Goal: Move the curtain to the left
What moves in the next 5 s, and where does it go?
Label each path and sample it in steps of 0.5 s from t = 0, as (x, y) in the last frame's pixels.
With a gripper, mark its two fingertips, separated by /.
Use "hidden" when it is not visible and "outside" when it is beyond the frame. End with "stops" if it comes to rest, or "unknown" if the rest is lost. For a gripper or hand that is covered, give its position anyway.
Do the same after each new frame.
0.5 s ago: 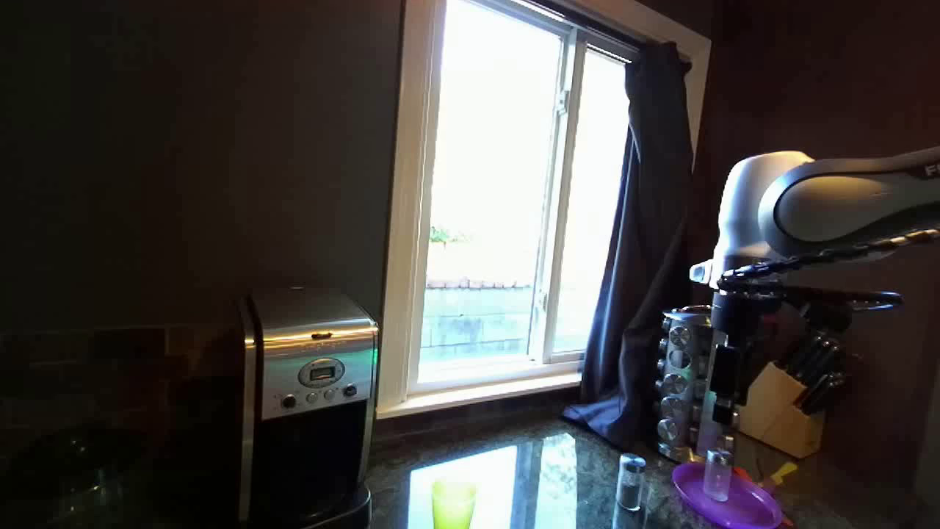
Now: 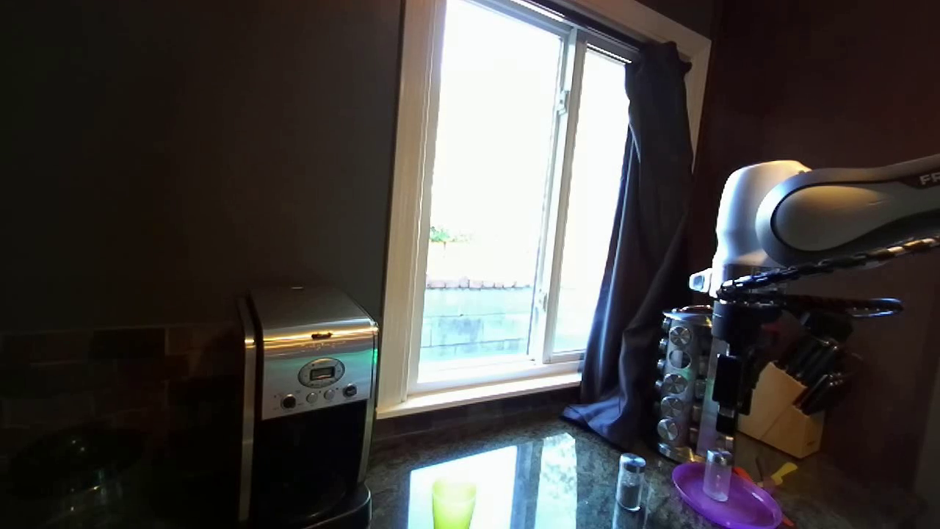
gripper: (740, 412)/(727, 431) (706, 369)/(682, 381) (664, 296)/(629, 300) (640, 249)/(604, 249) (654, 204)/(618, 203) (666, 189)/(631, 189) (664, 187)/(629, 185) (658, 181)/(628, 173) (661, 182)/(635, 171) (656, 176)/(646, 171) (638, 171)/(638, 171)

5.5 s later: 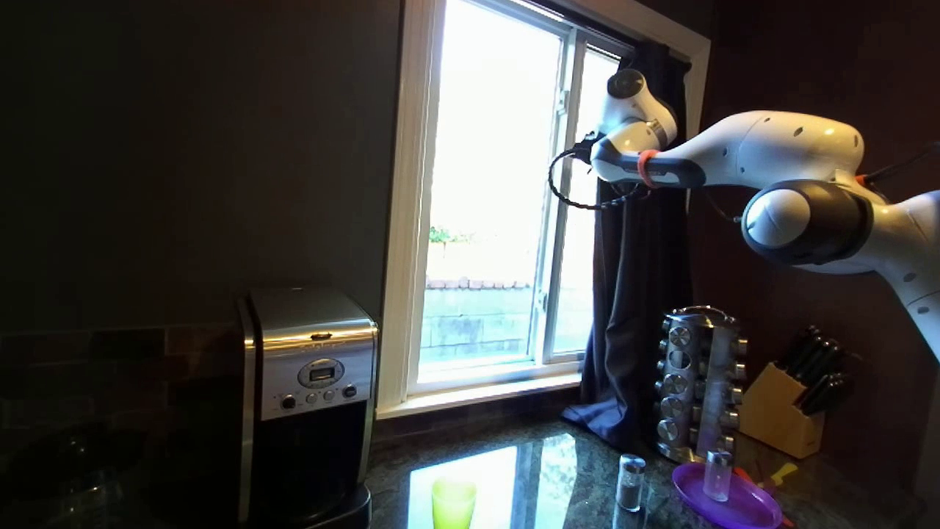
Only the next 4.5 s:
dark curtain: (639, 254) (633, 249) (627, 244) (618, 234) (614, 233) (601, 232) (573, 235) (548, 240) (541, 242) (537, 244)
red plastic cup: hidden hidden hidden (618, 419) (618, 419) (618, 419) (619, 421) (624, 427) (632, 436) (639, 445)
gripper: (601, 160)/(601, 160) (582, 153)/(582, 152) (571, 152)/(570, 152) (551, 143)/(550, 142) (546, 138)/(546, 137) (541, 135)/(541, 135) (486, 115)/(486, 114) (462, 108)/(461, 106) (487, 165)/(473, 144) (571, 141)/(544, 123)

